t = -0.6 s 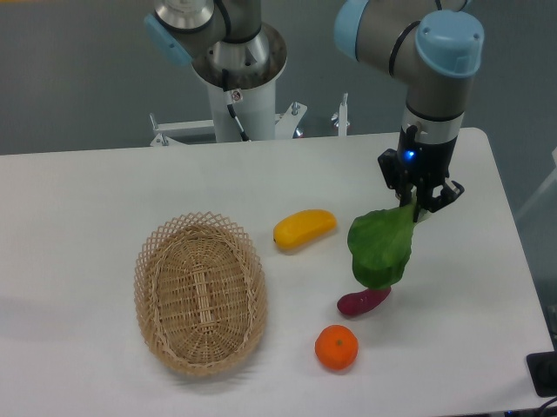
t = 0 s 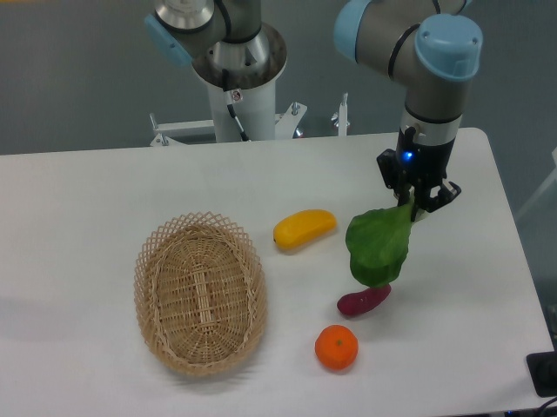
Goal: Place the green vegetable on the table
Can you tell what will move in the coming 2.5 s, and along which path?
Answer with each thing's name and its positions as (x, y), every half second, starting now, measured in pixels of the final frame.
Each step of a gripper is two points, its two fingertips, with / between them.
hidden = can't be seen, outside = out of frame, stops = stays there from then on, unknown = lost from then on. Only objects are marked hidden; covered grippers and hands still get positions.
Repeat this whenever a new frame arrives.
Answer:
green leafy vegetable: (381, 242) (377, 231) (392, 227) (401, 225) stops
gripper: (416, 217)/(402, 208) (411, 209)/(399, 200) (423, 210)/(413, 201) (435, 210)/(426, 201) (434, 212)/(420, 198) (448, 211)/(417, 182)

